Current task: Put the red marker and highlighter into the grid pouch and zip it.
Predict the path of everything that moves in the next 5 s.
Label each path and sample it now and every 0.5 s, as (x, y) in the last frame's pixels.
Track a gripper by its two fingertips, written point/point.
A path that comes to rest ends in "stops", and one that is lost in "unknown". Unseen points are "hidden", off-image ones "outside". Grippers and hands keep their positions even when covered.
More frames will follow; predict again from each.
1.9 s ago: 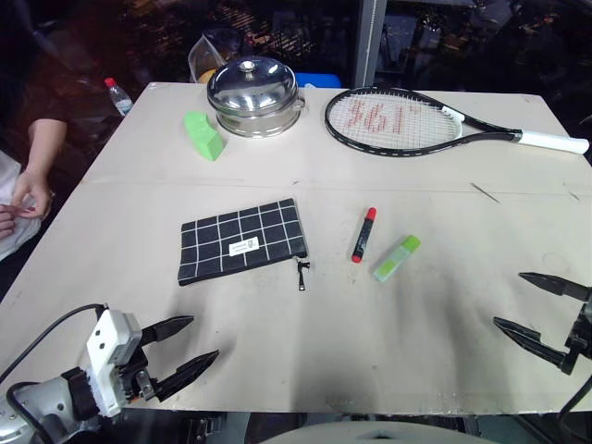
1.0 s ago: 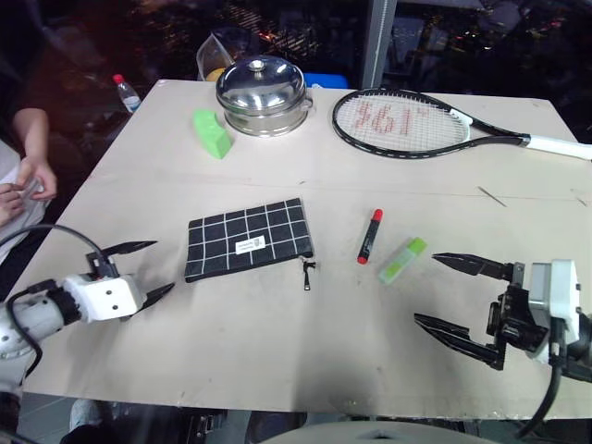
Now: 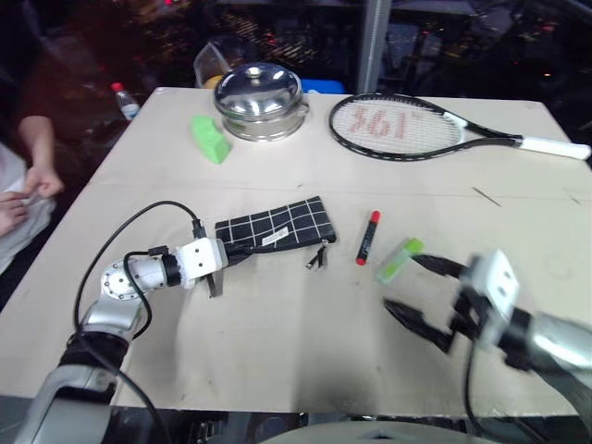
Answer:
black grid pouch: (276, 228) (286, 229) (297, 229) (308, 223) (320, 211) (324, 208) (327, 211) (338, 209) (356, 201) (350, 202) (342, 203)
left gripper: (253, 244)/(256, 249) (265, 247)/(268, 251) (277, 249)/(279, 253) (290, 245)/(292, 248) (304, 237)/(306, 240) (304, 230)/(306, 233) (308, 225)/(310, 229) (317, 220)/(319, 224) (332, 213)/(334, 217) (327, 214)/(329, 218) (327, 218)/(328, 222)
right gripper: (411, 256)/(383, 300) (384, 245)/(367, 272) (357, 233)/(351, 243) (342, 229)/(341, 233) (331, 232)/(330, 235) (334, 230)/(333, 234) (333, 230)/(332, 233) (330, 228)/(329, 232) (331, 226)/(330, 230) (353, 213)/(352, 217) (362, 197)/(361, 201)

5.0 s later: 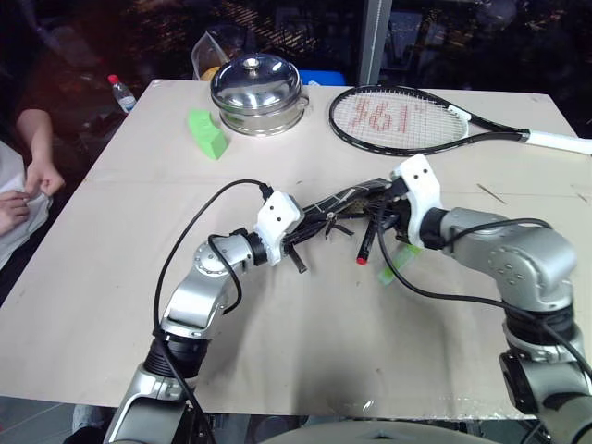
black grid pouch: (342, 203) (337, 196) (306, 197) (300, 195) (294, 193) (303, 198) (305, 196) (322, 204) (317, 211) stops
red marker: (368, 238) (368, 238) (368, 238) (367, 239) (369, 235) (342, 208) (320, 210) (316, 216) (315, 215) (331, 213) (337, 213)
left gripper: (327, 218)/(328, 222) (318, 213)/(320, 216) (286, 210)/(288, 214) (281, 209)/(283, 213) (276, 210)/(278, 214) (283, 215)/(285, 218) (295, 221)/(296, 225) (298, 230)/(300, 233) stops
right gripper: (362, 197)/(361, 201) (331, 196)/(329, 201) (344, 196)/(342, 199) (358, 216)/(353, 220) (369, 228)/(363, 232) (334, 205)/(333, 211) (313, 203)/(313, 211) (352, 184)/(345, 230) (385, 203)/(367, 245) (406, 246)/(382, 263) (405, 247)/(392, 258)

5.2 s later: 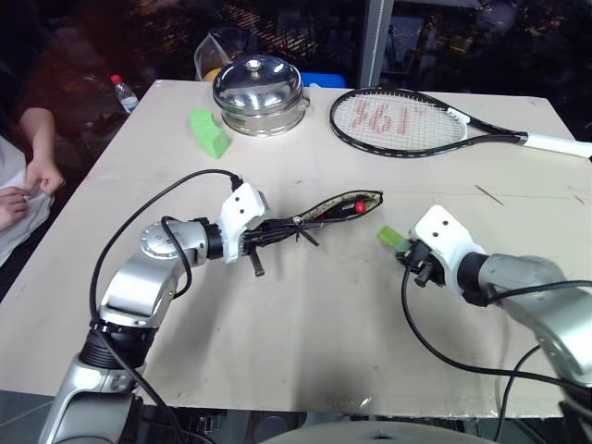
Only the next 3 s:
black grid pouch: (320, 214) (332, 220) (339, 226) (346, 221) (352, 212) (348, 209) (343, 208)
red marker: (339, 213) (346, 218) (351, 223) hidden hidden hidden hidden
green highlighter: (406, 249) (371, 227) (349, 220) hidden (356, 216) hidden hidden
left gripper: (297, 227)/(299, 230) (311, 231)/(313, 235) (322, 235)/(323, 239) (325, 230)/(327, 234) (326, 222)/(327, 226) (322, 221)/(324, 224) (319, 220)/(321, 224)
right gripper: (402, 243)/(395, 253) (368, 222)/(364, 235) (342, 214)/(341, 227) (341, 214)/(330, 241) (345, 231)/(321, 249) (360, 211)/(350, 223) (397, 206)/(394, 211)

